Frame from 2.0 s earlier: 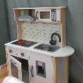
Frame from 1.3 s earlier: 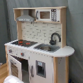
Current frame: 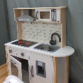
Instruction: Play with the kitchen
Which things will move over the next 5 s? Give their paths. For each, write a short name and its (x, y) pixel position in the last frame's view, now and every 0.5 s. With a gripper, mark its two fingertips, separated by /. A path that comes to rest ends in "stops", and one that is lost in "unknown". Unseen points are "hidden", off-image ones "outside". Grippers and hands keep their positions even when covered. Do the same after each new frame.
white robot gripper: outside outside outside (2, 56)/(1, 56) (4, 54)/(3, 55) (7, 53)/(6, 54) (11, 53)/(10, 53) (14, 52)/(13, 53) (18, 53)/(17, 54) (19, 55)/(18, 55) (20, 56)/(19, 57)

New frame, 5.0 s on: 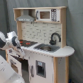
white toy oven door with window: (15, 71) (15, 71) (15, 71) (15, 71) (15, 71) (15, 71) (14, 71) (12, 72) (11, 72) hidden hidden
white robot gripper: (20, 56)/(19, 57) (20, 57)/(19, 58) (19, 58)/(18, 58) (19, 59)/(18, 60) (19, 61)/(18, 61) (19, 63)/(18, 64) (18, 65)/(17, 65) (14, 65)/(13, 66) (11, 65)/(10, 66) (9, 65)/(8, 65) (7, 64)/(6, 65)

